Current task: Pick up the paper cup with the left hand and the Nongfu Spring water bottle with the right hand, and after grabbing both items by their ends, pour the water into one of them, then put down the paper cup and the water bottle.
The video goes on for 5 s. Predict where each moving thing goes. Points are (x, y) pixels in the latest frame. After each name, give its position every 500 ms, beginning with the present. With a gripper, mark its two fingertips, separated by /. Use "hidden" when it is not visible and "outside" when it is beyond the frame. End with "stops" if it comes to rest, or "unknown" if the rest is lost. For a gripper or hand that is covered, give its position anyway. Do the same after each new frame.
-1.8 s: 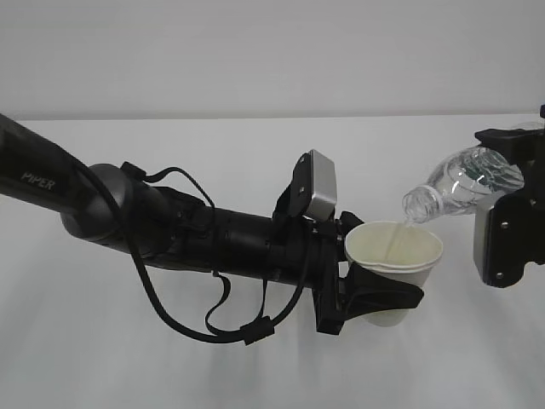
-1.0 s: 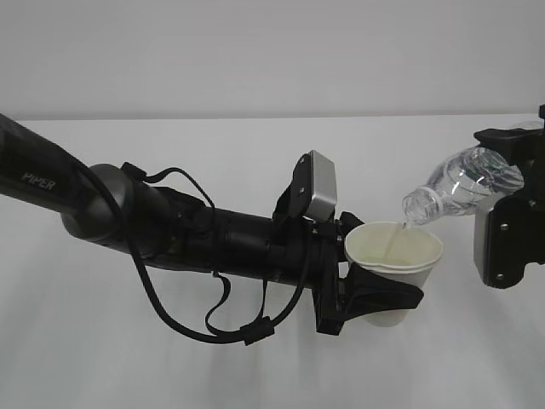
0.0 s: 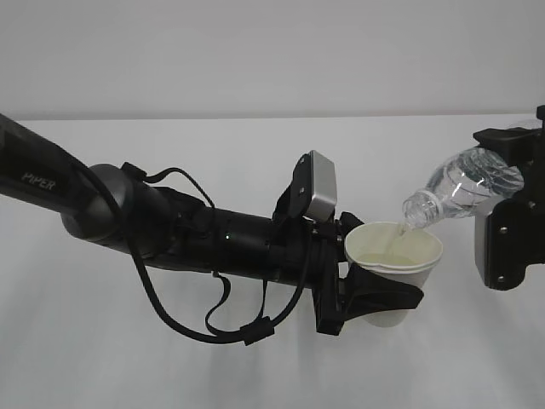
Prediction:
white paper cup: (393, 273) (393, 273) (393, 274) (393, 274) (393, 274) (393, 274) (394, 270) (394, 264) (383, 260) (366, 246) (350, 234)
clear water bottle with green label: (484, 175) (483, 175) (483, 175) (483, 175) (483, 175) (483, 175) (484, 177) (487, 175) (490, 162) (494, 153) (494, 149)
robot's left gripper: (410, 258)/(421, 292) (410, 258)/(421, 292) (410, 259)/(421, 294) (410, 259)/(421, 294) (410, 259)/(421, 294) (410, 259)/(421, 294) (410, 258)/(421, 292) (409, 249)/(421, 283) (406, 250)/(418, 283) (386, 235)/(398, 266) (363, 220)/(374, 247)
robot's right gripper: (483, 174)/(483, 138) (483, 173)/(482, 137) (483, 172)/(483, 136) (483, 172)/(482, 136) (483, 172)/(482, 136) (483, 172)/(482, 136) (482, 176)/(484, 139) (478, 179)/(489, 141) (474, 173)/(494, 136) (463, 170)/(490, 141) (458, 165)/(491, 146)

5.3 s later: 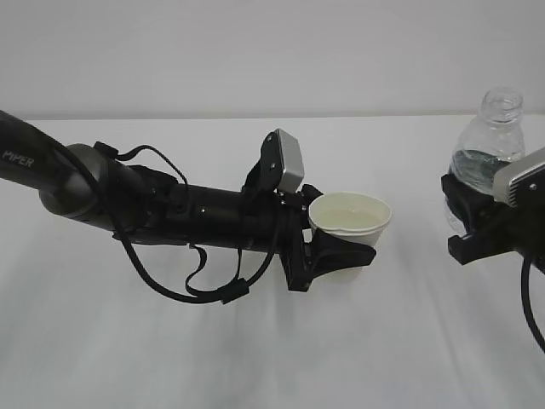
white paper cup: (348, 235) (329, 222) (323, 219) (317, 216) (317, 216) (316, 217) (314, 218) (301, 210) (256, 199) (212, 201) (183, 204)
clear water bottle with green label: (485, 166) (462, 174) (438, 176) (419, 178) (411, 180) (410, 182) stops
robot's left gripper: (363, 223)/(374, 252) (343, 213)/(354, 239) (336, 210)/(346, 236) (330, 207)/(340, 233) (331, 208)/(340, 233) (331, 209)/(340, 234) (330, 210)/(339, 235) (315, 203)/(326, 226) (263, 182)/(275, 199) (220, 188)/(233, 204) (184, 194)/(201, 208)
robot's right gripper: (449, 183)/(481, 168) (428, 195)/(457, 184) (406, 194)/(432, 187) (392, 199)/(416, 192) (385, 198)/(408, 192) (381, 199)/(413, 191) (382, 203)/(420, 192) (410, 207)/(452, 197) (422, 209)/(467, 198) stops

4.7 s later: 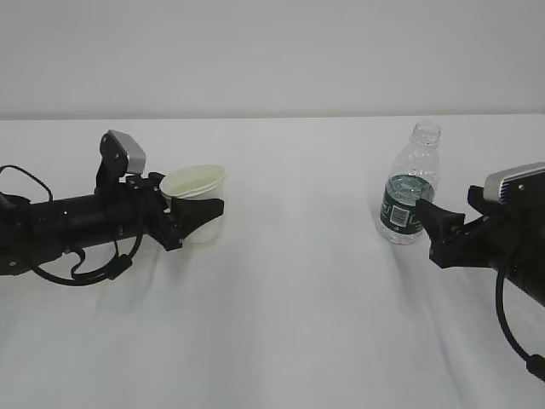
white paper cup: (196, 204) (172, 205) (157, 203) (148, 197) (141, 193) (139, 194) stops
robot's left gripper: (204, 189)/(219, 204) (171, 198)/(190, 211) (164, 192)/(184, 204) (149, 183)/(171, 192) (137, 178)/(160, 185) (134, 183)/(157, 189) (136, 184)/(161, 192) (133, 185)/(166, 195) (122, 209)/(156, 219) (111, 211)/(146, 219) (108, 215)/(144, 220)
robot's right gripper: (422, 208)/(467, 197) (422, 208)/(467, 197) (422, 208)/(467, 197) (423, 210)/(467, 199) (423, 210)/(467, 199) (422, 210)/(467, 199) (422, 210)/(466, 199) (422, 211)/(466, 199) (423, 213)/(467, 204) (428, 211)/(473, 201) (432, 219)/(477, 212)

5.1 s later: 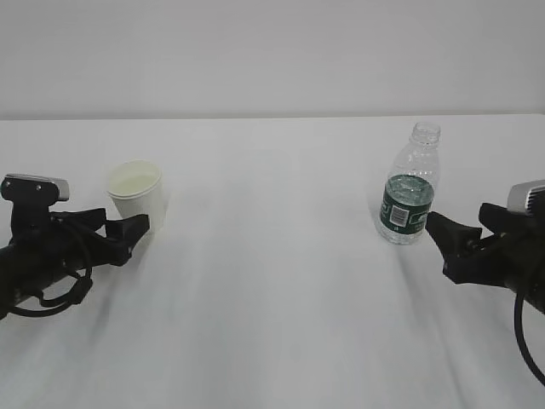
robot's left gripper: (107, 215)/(142, 220) (98, 195)/(134, 198) (83, 190)/(121, 193) (65, 180)/(105, 181) (48, 144)/(90, 144) (33, 118)/(74, 118) (14, 100)/(59, 101) outside/(31, 87) outside/(7, 79) outside outside
robot's right gripper: (433, 223)/(478, 215) (434, 226)/(479, 218) (444, 205)/(492, 197) (459, 181)/(509, 173) (476, 168)/(529, 159) (487, 164)/(542, 156) (505, 157)/outside (532, 162)/outside (535, 164)/outside outside outside

